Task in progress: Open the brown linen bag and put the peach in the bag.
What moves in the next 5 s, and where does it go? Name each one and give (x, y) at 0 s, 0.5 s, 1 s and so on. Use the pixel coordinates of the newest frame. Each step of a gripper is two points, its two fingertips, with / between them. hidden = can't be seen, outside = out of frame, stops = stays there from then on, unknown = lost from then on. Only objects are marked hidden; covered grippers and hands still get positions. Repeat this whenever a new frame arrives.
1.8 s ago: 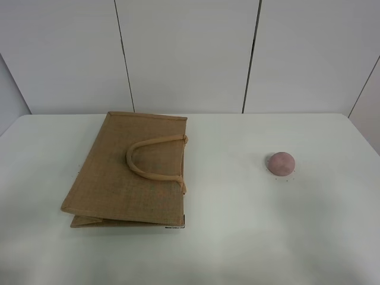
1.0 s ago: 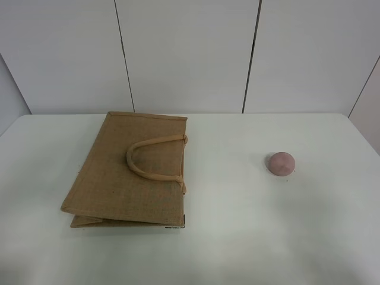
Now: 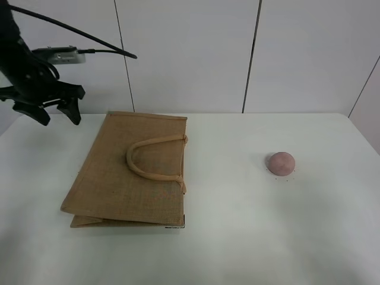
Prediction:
brown linen bag: (133, 171) (133, 171) (133, 171) (133, 173) (133, 174) (132, 172) (131, 167) (130, 161) stops
left gripper: (46, 125)/(78, 125) (92, 136)/(120, 136) (116, 148)/(142, 149) (117, 161)/(143, 162) (121, 162)/(140, 163) (125, 152)/(132, 154) (114, 111)/(123, 113) (104, 70)/(113, 72) (98, 48)/(108, 51) stops
right gripper: outside outside outside outside outside outside outside outside outside (296, 147)/(335, 144) (281, 157)/(319, 154)

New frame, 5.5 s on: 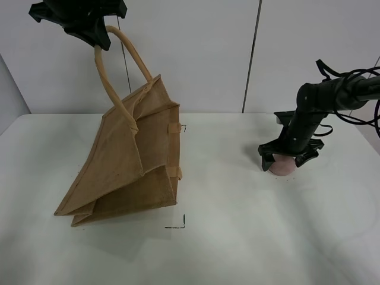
pink peach: (281, 164) (281, 144) (252, 101) (185, 99) (149, 125) (140, 135) (136, 148) (134, 151) stops
left gripper: (97, 47)/(107, 50) (97, 47)/(107, 50) (93, 40)/(103, 43) (90, 36)/(100, 39) stops
right gripper: (264, 171)/(297, 167) (273, 147)/(289, 142) (246, 103)/(258, 98) (178, 99)/(189, 93) (139, 122)/(151, 117) (123, 138)/(141, 132) (131, 143)/(157, 130) (164, 139)/(194, 126) (233, 121)/(264, 115) (271, 108)/(304, 106) (301, 128)/(342, 126)

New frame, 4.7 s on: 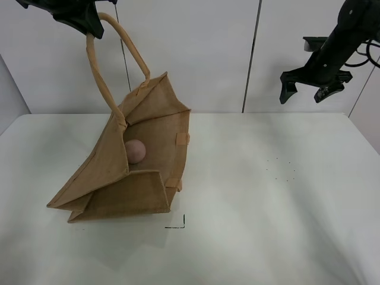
brown linen bag: (129, 157) (129, 157) (129, 157) (129, 157) (130, 157) (132, 161) (135, 171) stops
left gripper: (90, 36)/(100, 39) (90, 36)/(100, 39) (90, 36)/(100, 39) (90, 36)/(100, 39) (91, 37)/(101, 40) (98, 53)/(108, 56) (130, 110)/(138, 113) (128, 134)/(144, 136) (103, 132)/(129, 133) (69, 125)/(98, 125) (35, 118)/(67, 117)
right gripper: (282, 103)/(316, 102) (316, 147)/(362, 144) (357, 232)/(379, 230) outside outside outside outside outside outside outside outside

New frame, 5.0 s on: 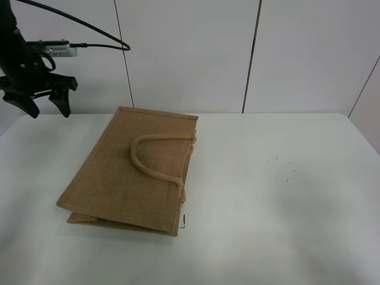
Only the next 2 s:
left gripper: (35, 118)/(67, 117) (0, 162)/(15, 161) outside outside outside

